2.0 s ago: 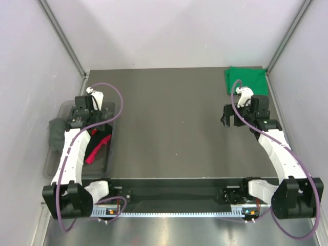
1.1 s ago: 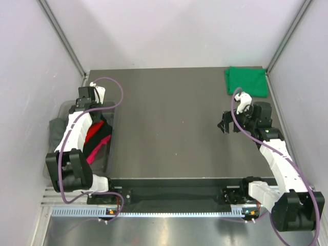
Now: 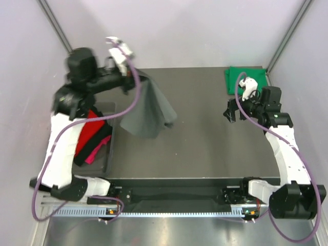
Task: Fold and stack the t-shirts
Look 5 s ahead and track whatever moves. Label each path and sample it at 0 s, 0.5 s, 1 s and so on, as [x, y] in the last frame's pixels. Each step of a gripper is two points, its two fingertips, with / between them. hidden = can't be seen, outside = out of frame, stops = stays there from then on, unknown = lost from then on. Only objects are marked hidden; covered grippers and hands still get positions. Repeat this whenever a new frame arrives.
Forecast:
grey t-shirt: [149, 109] [184, 134] [184, 135] [184, 135] [184, 135] [185, 115] [188, 125] stops
robot's left gripper: [147, 76]/[147, 76] [180, 90]/[185, 95] [141, 99]/[149, 104] [117, 107]/[127, 109] [115, 108]/[124, 109] [118, 100]/[126, 101] [138, 110]/[145, 115] [143, 128]/[147, 132] [146, 126]/[150, 129] [150, 126]/[152, 127] [147, 123]/[147, 123]
robot's right gripper: [225, 113]/[241, 106] [228, 118]/[244, 106] [206, 139]/[211, 125] [196, 148]/[197, 134] [196, 139]/[196, 139] [197, 78]/[197, 78] [221, 105]/[221, 105] [224, 114]/[224, 114] [224, 116]/[224, 116] [224, 118]/[224, 118] [227, 116]/[227, 116]

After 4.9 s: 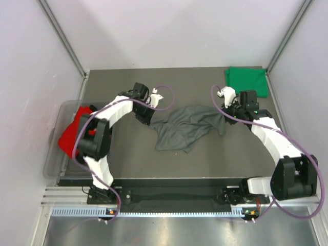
grey t-shirt: [188, 127] [192, 131] [198, 132] [202, 132] [202, 133] [202, 133] [202, 133] [202, 133] [201, 132] stops
robot's left gripper: [149, 125]/[149, 125] [132, 115]/[132, 115] [129, 106]/[129, 106] [136, 104]/[136, 104] [137, 103]/[137, 103] [138, 104]/[138, 104] [136, 104]/[136, 104] [135, 104]/[135, 104] [133, 104]/[133, 104] stops
robot's right gripper: [225, 117]/[225, 117] [237, 116]/[237, 116] [250, 102]/[251, 102] [241, 114]/[241, 114] [245, 114]/[252, 112] [218, 140]/[220, 135] [201, 160]/[201, 155] [202, 173]/[201, 167] [199, 175]/[198, 170] [198, 172]/[197, 169] [199, 161]/[199, 161]

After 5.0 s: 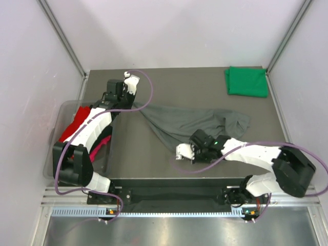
grey t-shirt: [200, 130] [191, 122] [194, 107] [211, 100] [211, 115] [193, 140] [186, 139] [189, 123] [191, 117] [191, 117] [191, 120]
robot's left gripper: [132, 104]/[132, 104] [132, 94]/[132, 94] [130, 78]/[130, 78] [126, 66]/[126, 66] [104, 79]/[104, 79] [116, 78]/[116, 78] [137, 95]/[137, 95] [147, 77]/[147, 77] [151, 67]/[151, 67] [149, 74]/[149, 74] [147, 72]/[147, 72]
robot's right gripper: [200, 158]/[200, 158] [227, 103]/[227, 103] [258, 80]/[258, 80] [289, 64]/[289, 64] [325, 83]/[325, 83] [287, 70]/[287, 70] [241, 93]/[241, 93] [239, 76]/[239, 76] [240, 73]/[240, 73] [241, 81]/[241, 81] [243, 87]/[243, 87]

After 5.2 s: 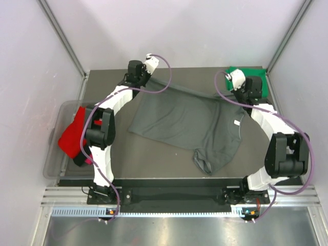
robot's left gripper: [144, 76]/[144, 76] [143, 81]/[143, 81] [142, 96]/[142, 96] [136, 93]/[142, 97] [147, 96]/[147, 96] [147, 98]/[147, 98] [147, 99]/[147, 99] [146, 97]/[147, 98] [145, 97]/[148, 99] [145, 97]/[148, 99] [144, 94]/[149, 97]
robot's right gripper: [242, 96]/[242, 96] [238, 106]/[238, 106] [232, 119]/[233, 119] [227, 120]/[231, 117] [223, 112]/[225, 110] [221, 111]/[223, 110] [211, 113]/[212, 111] [223, 108]/[225, 107] [219, 112]/[221, 111] [208, 122]/[209, 121] [222, 111]/[227, 108]

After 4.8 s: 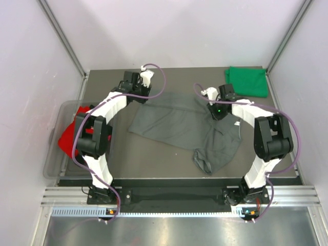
robot's left gripper: [144, 97]/[148, 99] [151, 94]/[156, 97] [152, 102]/[157, 104] [151, 102]/[156, 104] [151, 98]/[156, 100] [149, 94]/[154, 96] [144, 75]/[152, 79] [138, 104]/[145, 108] [133, 102]/[141, 107] [130, 102]/[138, 106] [129, 100]/[137, 104]
robot's right gripper: [214, 118]/[216, 117] [241, 103]/[247, 101] [241, 110]/[247, 110] [241, 111]/[243, 111] [243, 107]/[244, 107] [242, 105]/[246, 105] [250, 100]/[256, 98] [220, 143]/[222, 141] [209, 156]/[210, 153] [206, 161]/[206, 159] [208, 150]/[209, 146]

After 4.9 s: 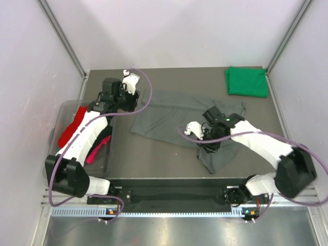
robot's left gripper: [128, 100]/[137, 105] [127, 101]/[135, 105] [125, 100]/[133, 103] [125, 100]/[133, 104] [126, 100]/[134, 103] [126, 100]/[134, 103] [128, 121]/[135, 123] [128, 129]/[134, 131] [132, 132]/[136, 133] [135, 129]/[135, 129] [135, 121]/[135, 121]
robot's right gripper: [208, 152]/[208, 148] [219, 162]/[220, 157] [219, 170]/[218, 165] [215, 173]/[214, 168] [215, 178]/[213, 173] [212, 172]/[212, 172] [211, 167]/[211, 167] [211, 166]/[211, 166] [212, 165]/[212, 165] [216, 152]/[216, 152] [225, 136]/[225, 136]

